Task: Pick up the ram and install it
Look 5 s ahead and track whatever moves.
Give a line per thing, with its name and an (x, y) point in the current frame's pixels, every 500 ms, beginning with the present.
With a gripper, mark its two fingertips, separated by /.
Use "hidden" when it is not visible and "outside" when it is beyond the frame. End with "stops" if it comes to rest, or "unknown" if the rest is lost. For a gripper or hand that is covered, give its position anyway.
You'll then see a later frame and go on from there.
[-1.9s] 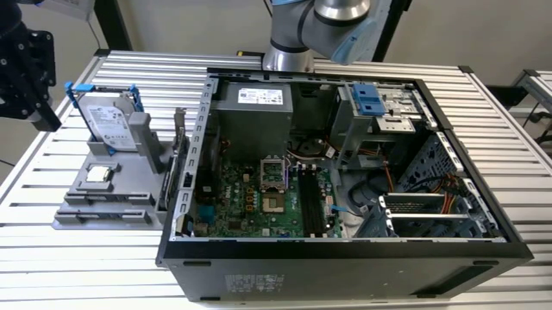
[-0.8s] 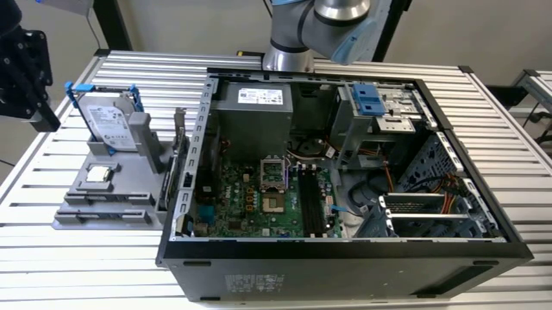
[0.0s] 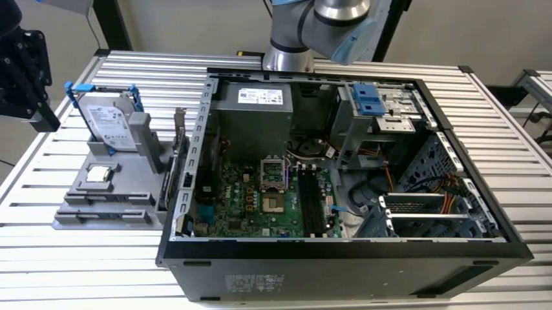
gripper: (50, 126)/(50, 126) (50, 126)/(50, 126) (56, 94)/(30, 146) (56, 94)/(30, 146) (57, 94)/(30, 146) (61, 96)/(30, 148) (63, 99)/(33, 150) (64, 101)/(35, 153) (66, 104)/(37, 155) stops

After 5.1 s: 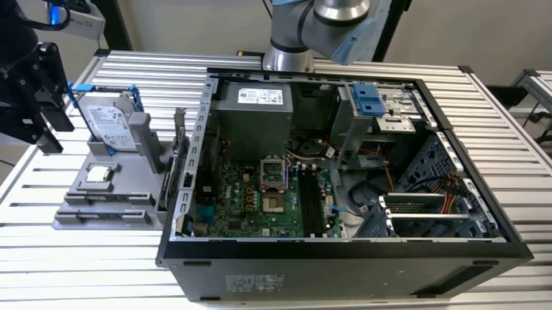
gripper: (68, 107)/(40, 159) (69, 110)/(41, 161) (73, 115)/(46, 166) (74, 117)/(48, 168) (76, 119)/(50, 169) (77, 121)/(51, 171) (78, 124)/(52, 173) (79, 128)/(54, 177) (79, 132)/(54, 181) (82, 136)/(57, 184) (83, 138)/(59, 186)

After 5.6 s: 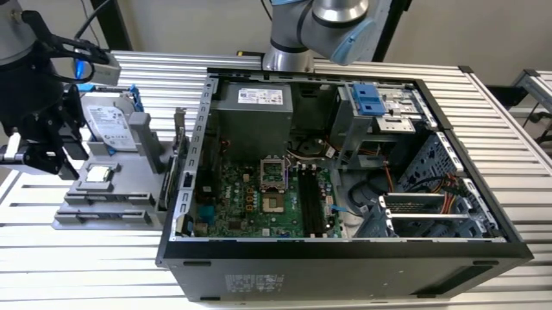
gripper: (83, 138)/(58, 187) (84, 138)/(60, 187) (86, 141)/(63, 189) (87, 144)/(65, 192) (89, 146)/(66, 194) (90, 148)/(68, 196) (91, 151)/(70, 198) (93, 153)/(72, 200) (94, 156)/(73, 203) (95, 158)/(75, 205) (97, 161)/(76, 208)

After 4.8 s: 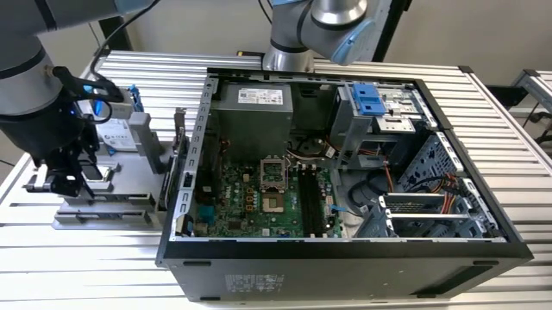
gripper: (96, 160)/(76, 207) (98, 163)/(78, 209) (99, 165)/(80, 212) (101, 168)/(81, 214) (102, 170)/(83, 216) (103, 172)/(84, 217) (103, 174)/(84, 219) (104, 176)/(85, 222) (104, 178)/(85, 224) (104, 180)/(86, 226) (105, 183)/(86, 229)

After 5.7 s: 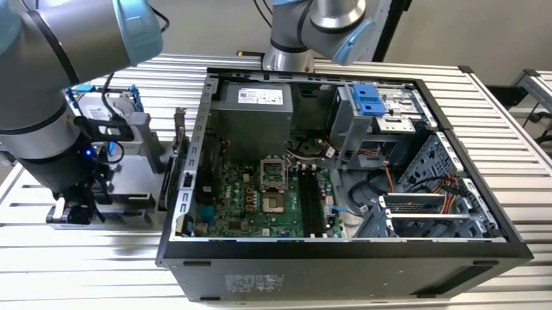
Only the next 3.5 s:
gripper: (106, 186)/(87, 232) (108, 188)/(88, 234) (108, 189)/(89, 235) (108, 189)/(89, 235) (109, 190)/(89, 236) (109, 190)/(89, 236) (108, 194)/(92, 232) (102, 215)/(102, 215)

